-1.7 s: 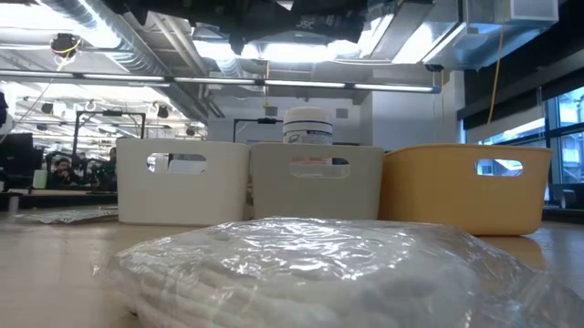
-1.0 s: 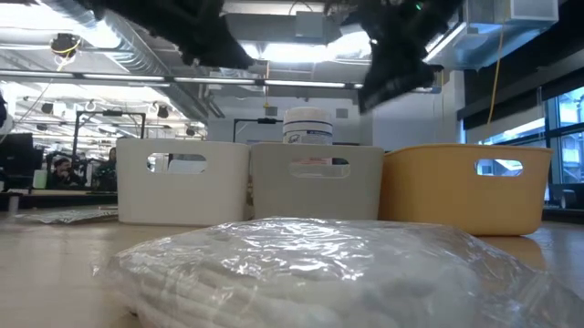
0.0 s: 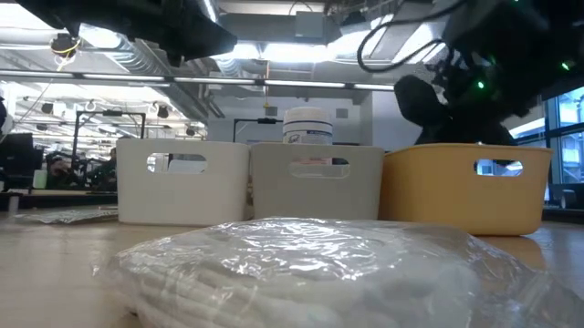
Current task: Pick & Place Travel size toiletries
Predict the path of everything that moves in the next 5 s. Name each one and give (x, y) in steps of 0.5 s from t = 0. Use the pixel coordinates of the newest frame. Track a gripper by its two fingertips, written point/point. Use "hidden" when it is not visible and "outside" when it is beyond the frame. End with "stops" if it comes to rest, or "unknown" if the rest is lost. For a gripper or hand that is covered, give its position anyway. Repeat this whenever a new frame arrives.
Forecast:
robot's left gripper: (232, 47)/(235, 41) (233, 43)/(236, 36) (233, 40)/(234, 32) (229, 61)/(229, 51) (227, 65)/(228, 56) (219, 81)/(219, 71) (167, 61)/(156, 37) (107, 29)/(72, 1) (121, 21)/outside (145, 27)/(105, 5) (157, 84)/(134, 80)
robot's right gripper: (408, 160)/(408, 160) (412, 188)/(418, 190) (399, 144)/(415, 151) (470, 130)/(472, 131) (529, 192)/(529, 192) (522, 196)/(522, 196) (451, 76)/(452, 76) (431, 32)/(432, 33) (427, 34)/(431, 36) (427, 34)/(430, 36) (422, 42)/(424, 43)

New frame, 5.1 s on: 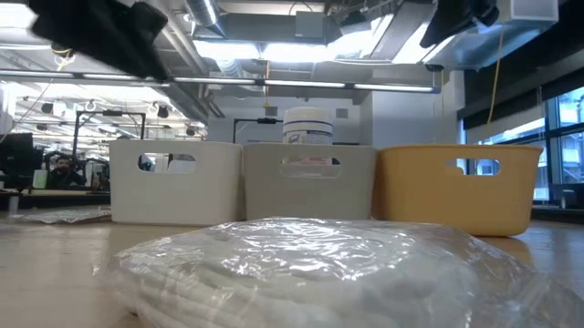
robot's left gripper: (165, 77)/(149, 74) (179, 37)/(173, 34) (184, 82)/(185, 83) (176, 115)/(180, 115) (166, 166)/(170, 166) (170, 176)/(172, 177) (168, 189)/(167, 190) (170, 197)/(167, 198) (168, 203)/(164, 204) (175, 197)/(171, 197) (174, 203)/(170, 204)
robot's right gripper: (421, 48)/(423, 49) (396, 60)/(399, 61) (388, 82)/(391, 82) (379, 94)/(382, 96) (376, 100)/(379, 102) stops

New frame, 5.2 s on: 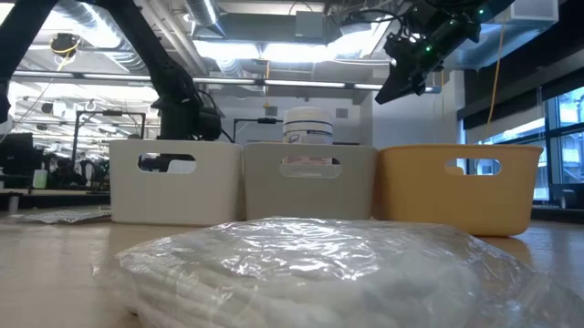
robot's left gripper: (172, 204)/(169, 205) (169, 200)/(166, 200) (159, 194)/(156, 193) (164, 199)/(160, 199) (159, 201)/(155, 201) (155, 209)/(152, 208) (154, 209)/(154, 209) (153, 205)/(153, 205) (144, 195)/(144, 195) (149, 173)/(149, 173) (172, 138)/(172, 138)

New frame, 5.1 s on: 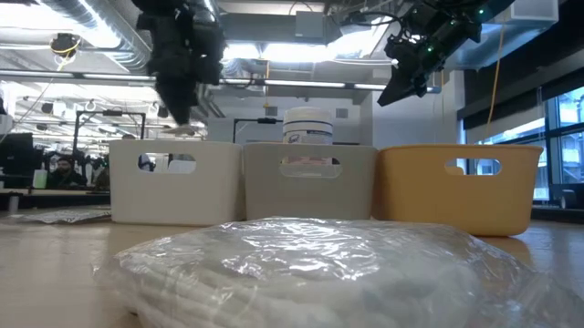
white toothbrush: (182, 129) (212, 133) hidden hidden hidden hidden hidden hidden hidden hidden hidden
robot's left gripper: (184, 131)/(184, 131) (205, 131)/(205, 131) (196, 163)/(196, 163) (198, 168)/(199, 168) (186, 153)/(190, 151) (219, 100)/(218, 96) (197, 98)/(196, 94) (178, 71)/(177, 67) (170, 69)/(170, 67) stops
robot's right gripper: (379, 103)/(380, 105) (379, 103)/(380, 105) (379, 103)/(380, 105) (379, 103)/(381, 105) (379, 104)/(380, 105) (383, 113)/(384, 115) (386, 145)/(387, 146) (381, 183)/(383, 182) (375, 185)/(376, 185) stops

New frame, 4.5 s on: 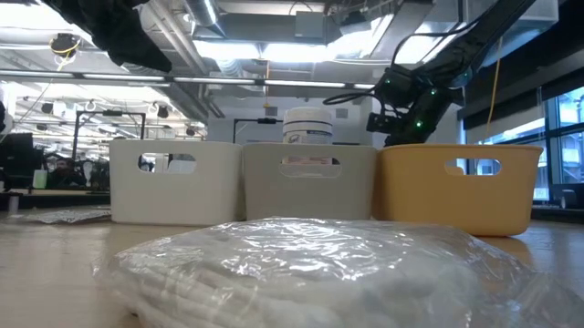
small white plastic-wrapped packet: hidden hidden hidden hidden hidden hidden hidden hidden (380, 150) (363, 121) (327, 112)
robot's right gripper: (375, 186)/(375, 185) (375, 187)/(375, 186) (381, 191)/(380, 190) (375, 195)/(375, 192) (379, 193)/(379, 191) (386, 200)/(387, 199) (391, 211)/(391, 210) (399, 194)/(399, 194) (394, 162)/(394, 162) (377, 126)/(377, 126) (335, 120)/(335, 120)

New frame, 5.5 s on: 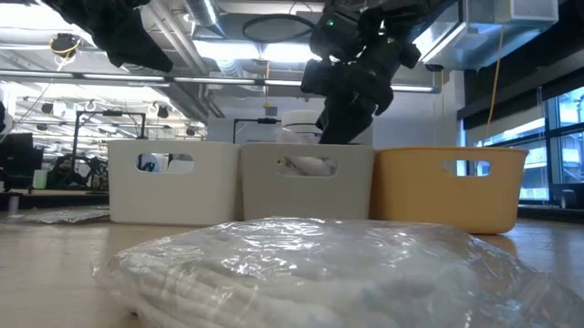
small white plastic-wrapped packet: (307, 165) (307, 185) stops
robot's right gripper: (315, 159)/(315, 160) (319, 155)/(317, 159) (327, 105)/(321, 116) (387, 83)/(379, 93) (433, 74)/(426, 79) (504, 72)/(501, 73) outside outside outside outside outside

